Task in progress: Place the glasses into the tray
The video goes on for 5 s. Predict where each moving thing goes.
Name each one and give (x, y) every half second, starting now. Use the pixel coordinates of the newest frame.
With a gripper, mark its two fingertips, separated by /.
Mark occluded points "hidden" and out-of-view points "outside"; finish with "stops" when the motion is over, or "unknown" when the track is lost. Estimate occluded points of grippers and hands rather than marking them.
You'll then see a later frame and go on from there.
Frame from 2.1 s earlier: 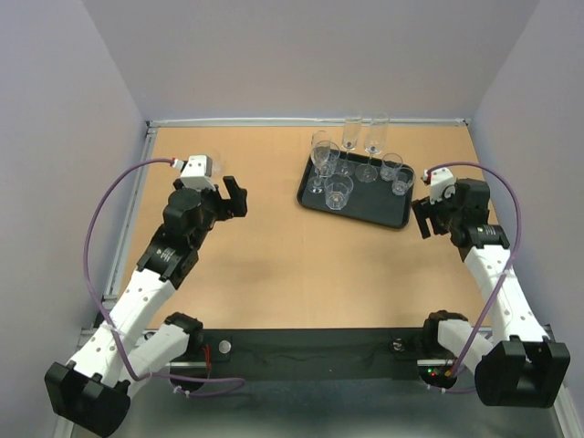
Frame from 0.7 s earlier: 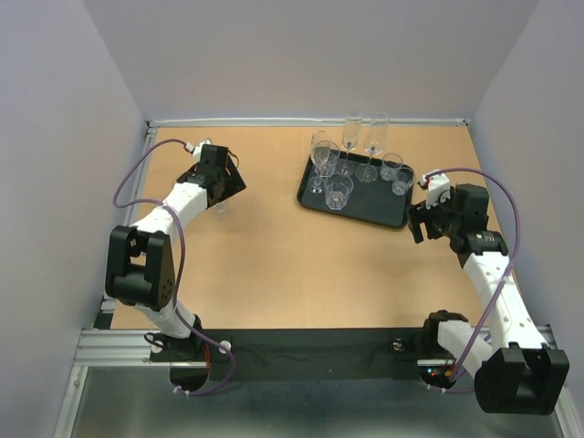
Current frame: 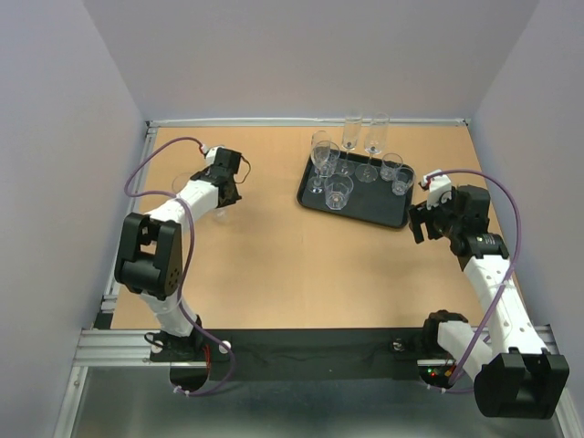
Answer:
small clear glass: (219, 207) hidden hidden hidden hidden hidden hidden hidden hidden hidden (369, 196)
robot's left gripper: (226, 201)/(226, 201) (261, 199)/(261, 199) (295, 214)/(295, 214) (325, 229)/(325, 229) (353, 220)/(353, 220) (380, 213)/(380, 213) (385, 202)/(385, 202) (386, 199)/(386, 199) (379, 198)/(379, 198) (373, 198)/(377, 202) (373, 191)/(383, 200)
robot's right gripper: (409, 225)/(434, 212) (409, 225)/(434, 212) (410, 224)/(436, 213) (411, 224)/(437, 213) (413, 223)/(440, 212) (415, 222)/(443, 212) (419, 220)/(448, 210) stops

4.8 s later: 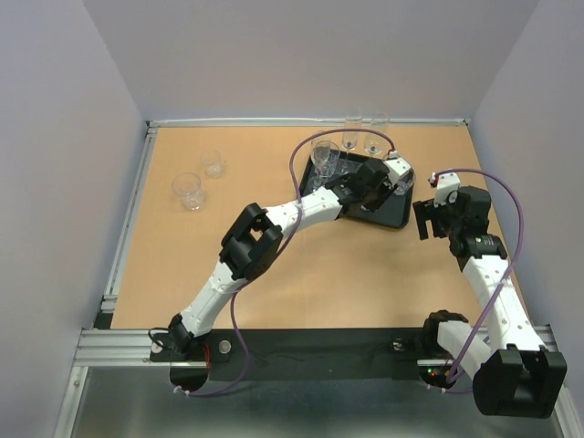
large clear tumbler: (189, 191) (189, 191) (189, 191) (189, 191) hidden (189, 191) (189, 191) (189, 191) (193, 190) (204, 190) (232, 199)
robot's left gripper: (373, 192)/(381, 201) (371, 180)/(384, 192) (336, 162)/(357, 175) (242, 156)/(272, 159) (192, 163)/(219, 153) (181, 179)/(203, 163) (177, 187)/(197, 168) (172, 196)/(188, 177) (179, 200)/(186, 192) (188, 196)/(188, 196) (213, 199)/(213, 199)

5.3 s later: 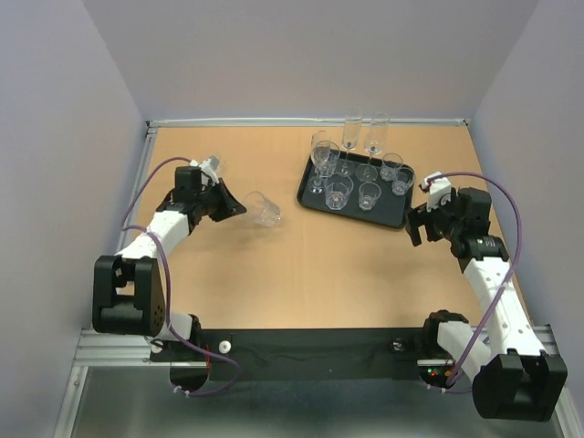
large clear tumbler: (261, 209) (282, 217) (283, 217) (284, 216) (282, 213) (284, 214) (283, 214) (282, 215) (285, 214) (307, 213) (359, 199)
robot's left gripper: (244, 209)/(244, 209) (265, 216)/(265, 216) (265, 214)/(265, 214) (267, 215)/(267, 215) (267, 214)/(267, 214) (268, 216)/(268, 216) (267, 217)/(267, 217) (267, 218)/(267, 218) (259, 210)/(269, 206) (238, 209)/(260, 204) (215, 192)/(248, 191)
robot's right gripper: (406, 227)/(432, 214) (389, 223)/(411, 203) (357, 230)/(371, 203) (333, 231)/(342, 202) (303, 222)/(313, 194) (278, 218)/(295, 192) (284, 204)/(295, 191) (287, 201)/(289, 199) (286, 203)/(286, 203) (307, 202)/(307, 202) (366, 185)/(366, 185)

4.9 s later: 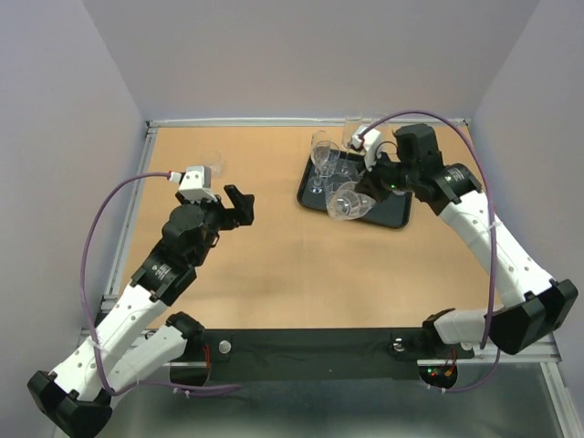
large clear tumbler: (350, 202) (389, 190) (408, 185) (416, 181) (415, 180) (407, 179) (396, 187) (391, 188) (386, 187) stops
robot's left gripper: (220, 197)/(252, 195) (199, 189)/(235, 189) (197, 193)/(233, 193) (195, 192)/(231, 193) (196, 192)/(232, 193) (195, 192)/(231, 193) (195, 192)/(231, 193) (194, 192)/(230, 193) (194, 192)/(229, 192) (189, 189)/(219, 183) (200, 182)/(218, 165)
robot's right gripper: (356, 187)/(356, 187) (405, 176)/(405, 176) (426, 179)/(426, 179) (433, 182)/(433, 182) (431, 180)/(431, 180) (423, 184)/(423, 184) (409, 190)/(409, 190) (398, 191)/(400, 191) (387, 178)/(407, 186) (382, 181)/(409, 172) (386, 188)/(410, 175)

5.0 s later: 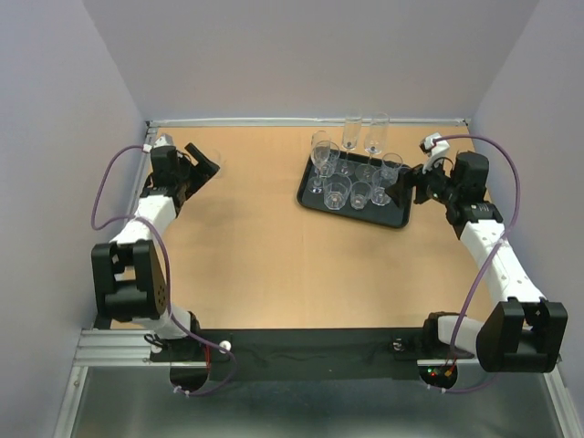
small clear glass: (213, 164) (213, 164) (213, 164) (215, 167) (233, 183) (270, 211) (297, 228) (304, 237) stops
robot's left gripper: (200, 183)/(218, 166) (197, 172)/(209, 157) (198, 166)/(204, 159) (203, 167)/(203, 167) (219, 180)/(219, 180) (259, 211)/(259, 211) (285, 228)/(285, 228) (291, 239)/(291, 239) (291, 239)/(291, 239) (291, 236)/(291, 236) (282, 230)/(291, 226)
robot's right gripper: (385, 188)/(410, 175) (388, 187)/(413, 173) (391, 186)/(416, 173) (392, 186)/(418, 173) (385, 199)/(405, 180) (385, 219)/(399, 195) (354, 246)/(360, 218) (316, 235)/(326, 207) (303, 231)/(317, 211) (302, 230)/(309, 220) (303, 225)/(305, 223)

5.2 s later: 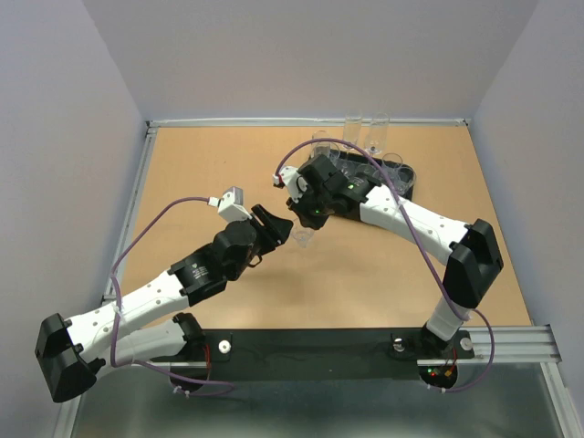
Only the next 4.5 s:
small clear glass: (303, 234) (349, 218) (393, 214) (402, 208) (405, 204) (403, 206) (401, 209) stops
robot's left gripper: (277, 228)/(291, 221) (256, 224)/(282, 220) (225, 196)/(260, 197) (217, 197)/(253, 201) (211, 197)/(248, 200) (211, 196)/(247, 199) (210, 196)/(246, 199) (209, 195)/(246, 198) (196, 190)/(232, 189) (181, 186)/(215, 181)
robot's right gripper: (303, 224)/(304, 222) (347, 210)/(349, 209) (397, 206)/(399, 205) (416, 195)/(418, 195) (418, 194)/(420, 194) (412, 204)/(413, 204) (402, 204)/(416, 207) (420, 181)/(451, 183) (451, 176)/(483, 189) (466, 177)/(497, 195)

